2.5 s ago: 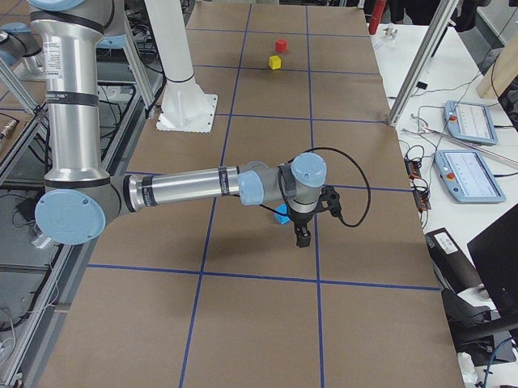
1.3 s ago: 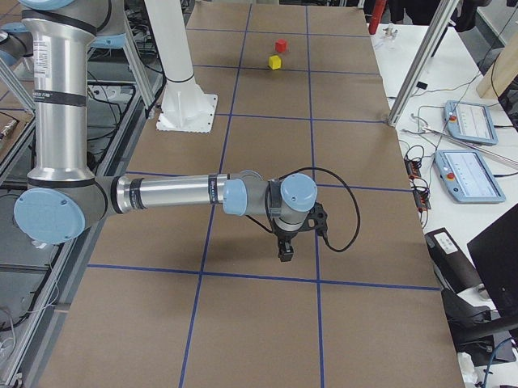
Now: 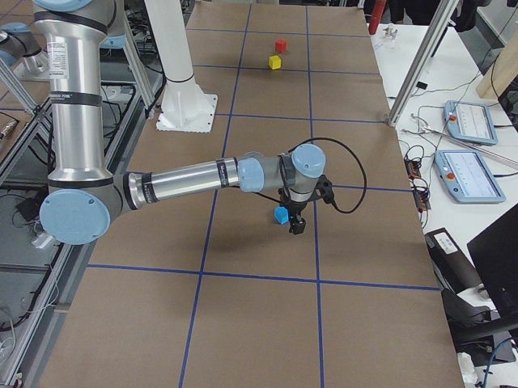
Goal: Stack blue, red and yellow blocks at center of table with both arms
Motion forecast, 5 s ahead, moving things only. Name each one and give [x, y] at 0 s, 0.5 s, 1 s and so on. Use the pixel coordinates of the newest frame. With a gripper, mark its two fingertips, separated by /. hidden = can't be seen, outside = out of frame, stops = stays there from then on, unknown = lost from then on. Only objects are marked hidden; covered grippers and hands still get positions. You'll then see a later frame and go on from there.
blue block: [282, 213] [282, 213] [282, 213] [284, 211] [288, 205] [291, 199] [289, 148] [287, 121] [285, 116] stops
robot's right gripper: [282, 208]/[291, 232] [284, 193]/[296, 212] [277, 194]/[288, 211] [279, 202]/[290, 217] [281, 208]/[290, 219] [289, 192]/[295, 201] [290, 139]/[293, 148] [289, 111]/[289, 119] [287, 110]/[287, 117] stops

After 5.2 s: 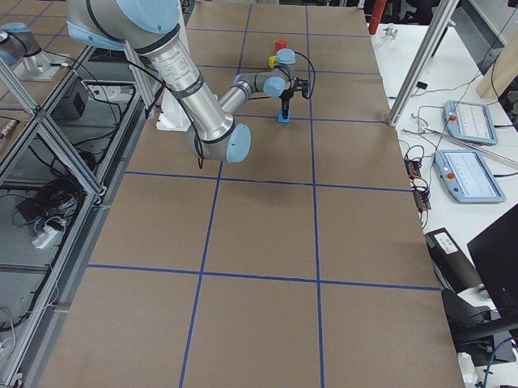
red block: [281, 45] [281, 45] [281, 45] [281, 45] [281, 45] [281, 45] [282, 45] [282, 45] [284, 65] [285, 85] [286, 102]
robot's left gripper: outside [290, 4]/[289, 10] [286, 20]/[284, 28] [288, 28]/[281, 35] [288, 35]/[279, 41] [288, 37]/[279, 43] [285, 41]/[280, 45] [287, 42]/[283, 45] [289, 58]/[288, 62] [291, 88]/[291, 94] [288, 99]/[287, 105]
robot's right gripper: [285, 108]/[285, 118] [289, 99]/[289, 114] [292, 115]/[291, 133] [290, 127]/[290, 145] [290, 130]/[290, 148] [290, 130]/[290, 148] [290, 130]/[290, 148] [292, 140]/[293, 158] [296, 165]/[299, 184] [297, 175]/[302, 195] [297, 175]/[302, 196]

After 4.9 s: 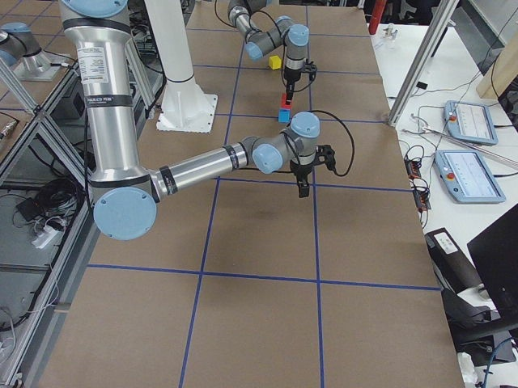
robot's left gripper: [288, 97]/[288, 104] [288, 100]/[287, 106] [288, 101]/[287, 108] [288, 101]/[287, 108] [287, 102]/[286, 109] [287, 102]/[286, 109] [287, 100]/[286, 108] [283, 80]/[281, 90] [274, 56]/[270, 66] [267, 47]/[265, 56] [268, 47]/[271, 56]

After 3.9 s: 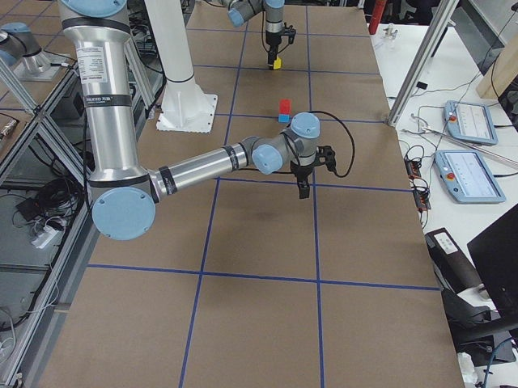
yellow block: [274, 62] [274, 62] [274, 62] [274, 62] [274, 62] [274, 62] [278, 65] [283, 69] [287, 74] [290, 82] [292, 89]
robot's left gripper: [275, 60]/[272, 69] [267, 48]/[265, 57] [267, 47]/[269, 56] [270, 51]/[275, 60] [272, 55]/[278, 64] [272, 56]/[277, 65] [275, 56]/[279, 60] [286, 58]/[290, 62] [286, 71]/[287, 76] [289, 80]/[289, 86] [291, 85]/[290, 91]

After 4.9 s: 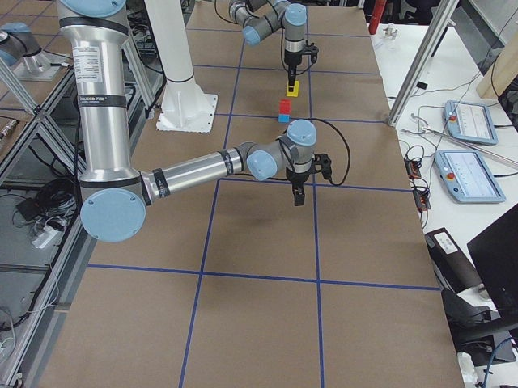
yellow block: [292, 88] [290, 91] [287, 94] [284, 98] stops
robot's left gripper: [292, 85]/[291, 91] [287, 88]/[286, 95] [284, 92]/[283, 99] [284, 93]/[283, 100] [285, 93]/[283, 100] [285, 93]/[283, 101] [285, 94]/[283, 101] [285, 94]/[284, 101] [285, 94]/[284, 101] [286, 94]/[284, 102] [286, 90]/[283, 102]

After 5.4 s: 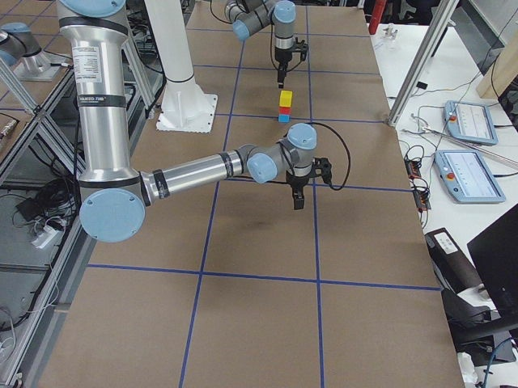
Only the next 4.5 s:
robot's left gripper: [285, 76]/[282, 87] [291, 38]/[286, 47] [301, 5]/[296, 13] outside outside stops
robot's right gripper: [293, 187]/[297, 208] [293, 196]/[296, 217] [294, 203]/[297, 227] [295, 214]/[298, 239] [299, 219]/[303, 245] [297, 224]/[300, 250] stops

